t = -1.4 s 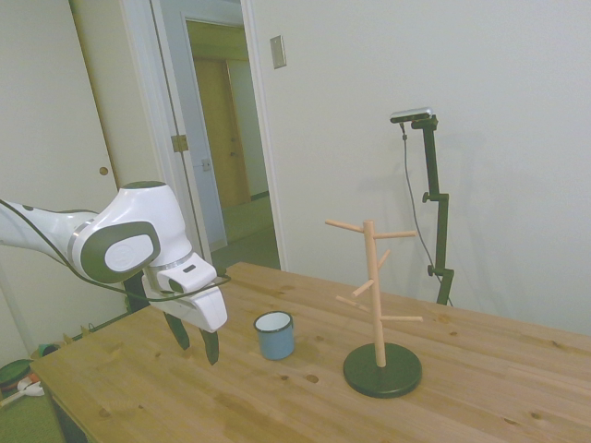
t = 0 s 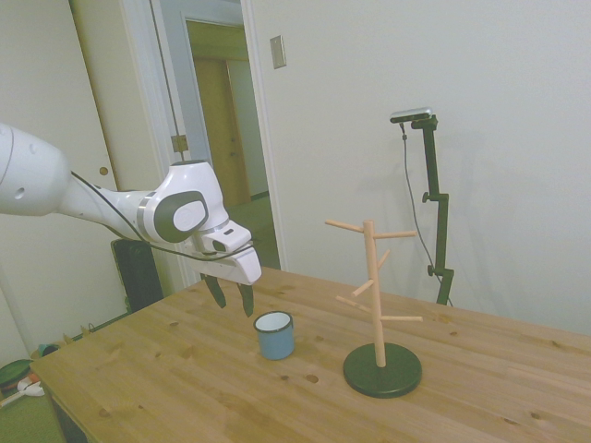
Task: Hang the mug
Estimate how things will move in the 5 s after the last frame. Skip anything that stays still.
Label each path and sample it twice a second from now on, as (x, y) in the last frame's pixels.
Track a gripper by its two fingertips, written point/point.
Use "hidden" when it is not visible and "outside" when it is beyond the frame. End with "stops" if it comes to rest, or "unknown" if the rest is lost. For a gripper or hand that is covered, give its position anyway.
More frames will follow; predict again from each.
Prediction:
blue enamel mug: (275, 335) (275, 335) (275, 335) (275, 335) (275, 335) (276, 337) (275, 330) (274, 307) (279, 282) (291, 250) (300, 227)
gripper: (247, 312)/(223, 304) (264, 318)/(240, 310) (273, 328)/(249, 321) (274, 332)/(250, 325) (269, 332)/(257, 329) (264, 332)/(262, 332) (263, 328)/(263, 328) (259, 303)/(259, 303) (262, 278)/(262, 278) (278, 245)/(278, 245) (284, 223)/(284, 223)

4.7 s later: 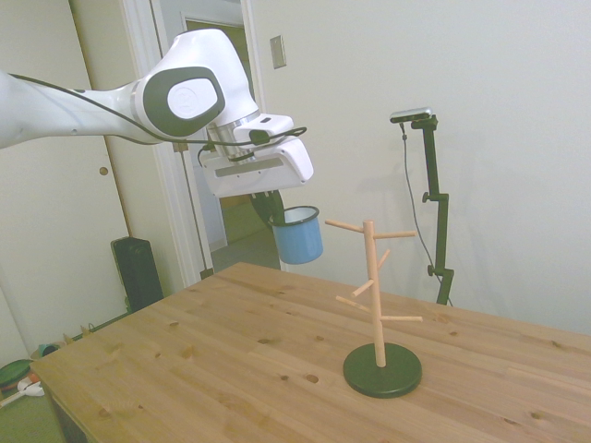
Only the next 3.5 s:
blue enamel mug: (297, 234) (302, 221) (305, 224) (308, 226) (316, 229) (326, 239) (336, 250) (340, 252)
gripper: (281, 233)/(281, 233) (286, 221)/(285, 221) (289, 221)/(288, 221) (290, 224)/(290, 224) (300, 225)/(300, 225) (308, 236)/(308, 236) (315, 241)/(315, 241) (317, 244)/(310, 243)

